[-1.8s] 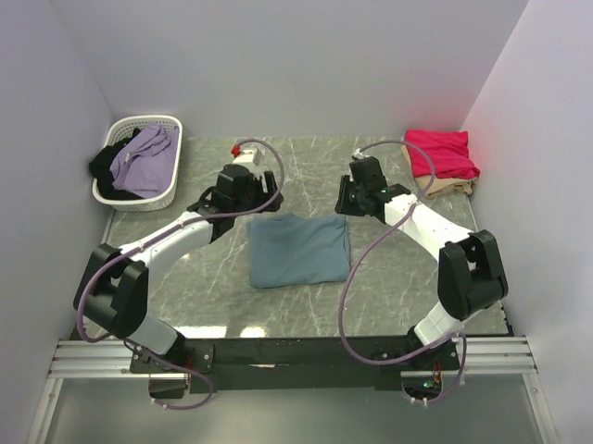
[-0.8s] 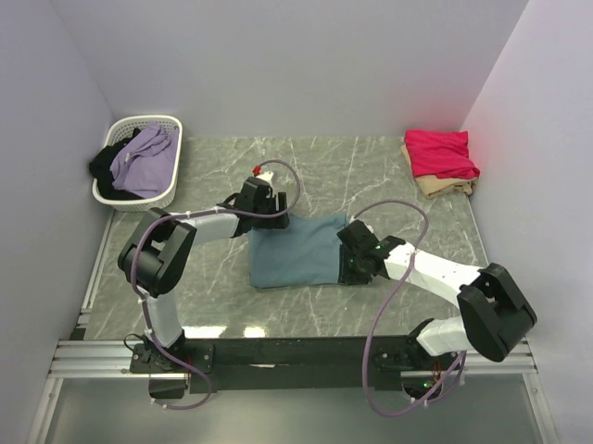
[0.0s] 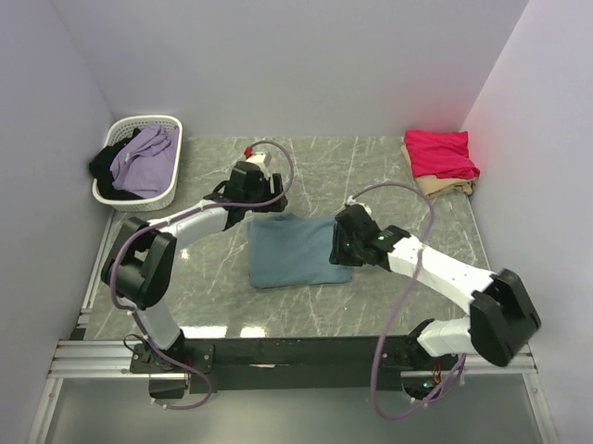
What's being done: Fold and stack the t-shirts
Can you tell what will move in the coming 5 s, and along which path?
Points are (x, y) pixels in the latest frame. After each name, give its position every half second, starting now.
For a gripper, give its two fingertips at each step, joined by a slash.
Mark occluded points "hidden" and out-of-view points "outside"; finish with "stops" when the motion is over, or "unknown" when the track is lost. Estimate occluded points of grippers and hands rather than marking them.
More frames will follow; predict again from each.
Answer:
robot's left gripper: (267, 202)/(287, 202) (266, 224)/(286, 225) (261, 218)/(281, 219) (270, 205)/(290, 207) (271, 245)/(290, 247) (273, 236)/(293, 238) (250, 215)/(275, 215) (244, 251)/(268, 247) (247, 258)/(269, 254) (260, 257)/(282, 254) (271, 238)/(294, 236)
robot's right gripper: (331, 259)/(341, 260) (328, 273)/(338, 273) (329, 273)/(339, 275) (316, 250)/(328, 250) (314, 257)/(326, 257) (328, 271)/(341, 273) (341, 247)/(364, 251) (345, 239)/(367, 245) (339, 238)/(351, 241) (338, 225)/(350, 229) (342, 240)/(353, 244)

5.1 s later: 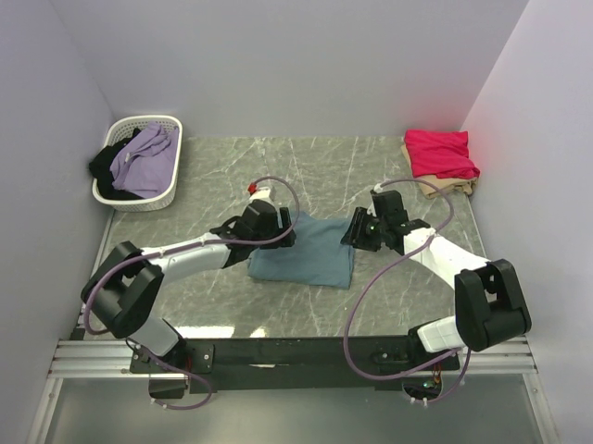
folded blue t-shirt: (302, 249) (302, 249) (302, 249) (302, 249) (302, 249) (302, 249) (302, 249) (302, 249) (302, 249) (297, 250) (262, 258)
robot's left gripper: (272, 237)/(295, 236) (269, 230)/(291, 228) (271, 227)/(293, 225) (269, 223)/(287, 220) (267, 220)/(286, 218) (245, 190)/(269, 187) (207, 204)/(235, 196) (200, 216)/(228, 206) (199, 219)/(229, 209) (199, 225)/(229, 215) (199, 229)/(229, 220)
robot's right gripper: (342, 241)/(353, 244) (342, 250)/(351, 253) (343, 258)/(347, 259) (350, 264)/(350, 264) (354, 262)/(368, 267) (351, 245)/(374, 252) (362, 231)/(388, 237) (350, 247)/(376, 254) (344, 247)/(368, 255) (326, 237)/(345, 245) (299, 262)/(305, 263)

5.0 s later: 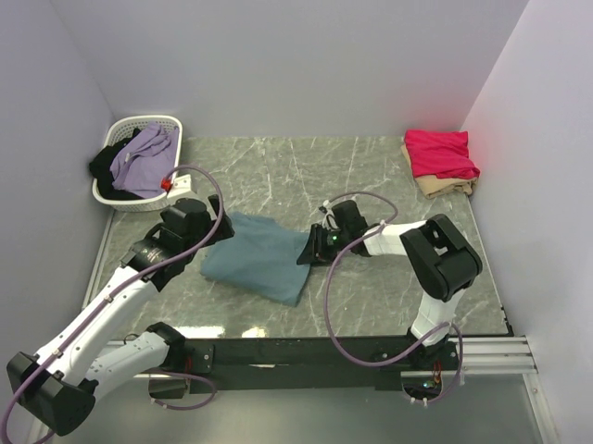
folded blue t-shirt: (259, 258) (260, 257) (315, 199) (355, 139) (382, 146) (407, 148) (430, 145) (438, 148) stops
robot's left gripper: (199, 230)/(229, 221) (200, 233)/(231, 224) (211, 228)/(240, 220) (223, 227)/(252, 222) (229, 223)/(258, 218) (234, 219)/(263, 214) (238, 218)/(266, 214) (239, 219)/(267, 214) (241, 219)/(269, 214) (242, 220)/(270, 216) (236, 217)/(264, 212)
robot's right gripper: (299, 263)/(304, 265) (302, 262)/(302, 262) (336, 180)/(336, 180) (380, 126)/(380, 126) (416, 138)/(416, 138) (434, 130)/(434, 130) (464, 124)/(464, 124) (477, 139)/(477, 139) (461, 142)/(480, 154) (395, 120)/(418, 127) (365, 120)/(394, 126)

